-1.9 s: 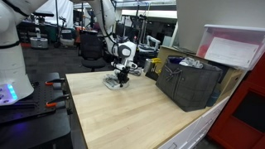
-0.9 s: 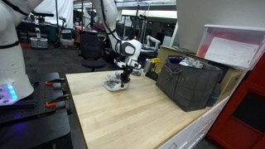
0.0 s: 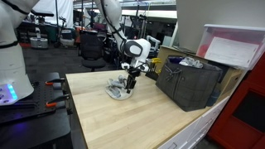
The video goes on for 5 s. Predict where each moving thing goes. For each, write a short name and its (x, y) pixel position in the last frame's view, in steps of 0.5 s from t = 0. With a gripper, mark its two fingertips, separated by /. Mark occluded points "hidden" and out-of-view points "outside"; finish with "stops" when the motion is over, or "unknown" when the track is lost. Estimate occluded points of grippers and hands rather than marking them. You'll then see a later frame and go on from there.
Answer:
patterned off-white towel: (119, 89) (119, 89) (119, 89) (119, 89) (119, 89) (119, 89) (119, 89) (121, 90) (124, 92) (125, 90) (125, 97)
gripper: (128, 93)/(127, 89) (125, 89)/(123, 84) (122, 89)/(119, 84) (120, 92)/(117, 87) (119, 92)/(118, 90) (119, 91)/(119, 91) (124, 91)/(124, 91) (134, 94)/(134, 94) (134, 99)/(134, 99) (135, 87)/(136, 87) (141, 76)/(141, 76)

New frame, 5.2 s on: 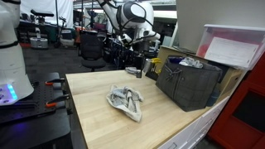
patterned off-white towel: (125, 102) (125, 104) (125, 104) (125, 104) (125, 104) (125, 104) (125, 103) (124, 95) (121, 89) stops
gripper: (139, 78)/(140, 78) (127, 79)/(127, 77) (124, 80)/(120, 77) (128, 85)/(120, 81) (130, 87)/(121, 83) (128, 90)/(122, 88) (126, 87)/(125, 87) (128, 77)/(127, 77) (122, 69)/(119, 68) (126, 77)/(119, 73) (128, 93)/(122, 86)

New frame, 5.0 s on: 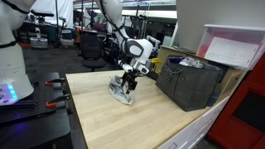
patterned off-white towel: (121, 89) (121, 89) (121, 90) (121, 90) (122, 91) (128, 92) (139, 95) (138, 82) (136, 71) (133, 67) (127, 67)
gripper: (128, 93)/(122, 86) (128, 101)/(124, 93) (132, 104)/(128, 96) (132, 107)/(129, 102) (133, 102)/(133, 102) (144, 94)/(144, 94) (151, 84)/(151, 84) (144, 66)/(144, 66) (142, 43)/(142, 43) (138, 28)/(138, 28) (129, 27)/(128, 27)

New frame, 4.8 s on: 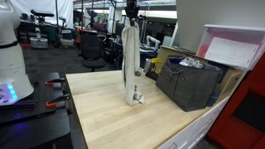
patterned off-white towel: (131, 65) (122, 71) (120, 72) (125, 69) (131, 68) (133, 74) (129, 90) (125, 106) (124, 111) stops
gripper: (133, 26)/(132, 26) (122, 34)/(122, 34) (121, 35)/(121, 35) (129, 32)/(129, 32) (137, 35)/(137, 35) (139, 36)/(140, 36) (139, 34)/(140, 35) (133, 32)/(133, 32) (125, 48)/(122, 45) (124, 52)/(121, 49) (119, 72)/(118, 67)

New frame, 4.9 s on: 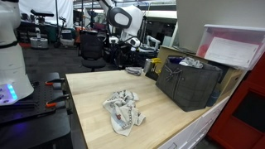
patterned off-white towel: (124, 111) (124, 111) (124, 111) (124, 111) (124, 111) (123, 109) (122, 98) (120, 88) stops
gripper: (119, 70)/(118, 65) (123, 82)/(121, 76) (127, 89)/(125, 83) (128, 94)/(126, 88) (126, 93)/(125, 91) (125, 92)/(125, 91) (123, 79)/(123, 79) (120, 55)/(120, 54) (124, 58)/(124, 53) (131, 71)/(131, 64) (129, 83)/(130, 76)

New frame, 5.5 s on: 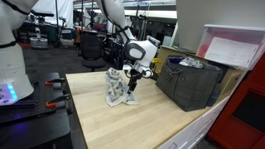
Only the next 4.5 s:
patterned off-white towel: (120, 90) (120, 90) (120, 90) (120, 90) (121, 90) (124, 90) (128, 92) stops
gripper: (129, 93)/(129, 86) (128, 94)/(128, 87) (132, 99)/(132, 92) (134, 107)/(134, 101) (137, 103)/(137, 102) (144, 101)/(144, 100) (156, 102)/(155, 101) (152, 105)/(152, 102) (139, 101)/(141, 95) (127, 106)/(130, 98)

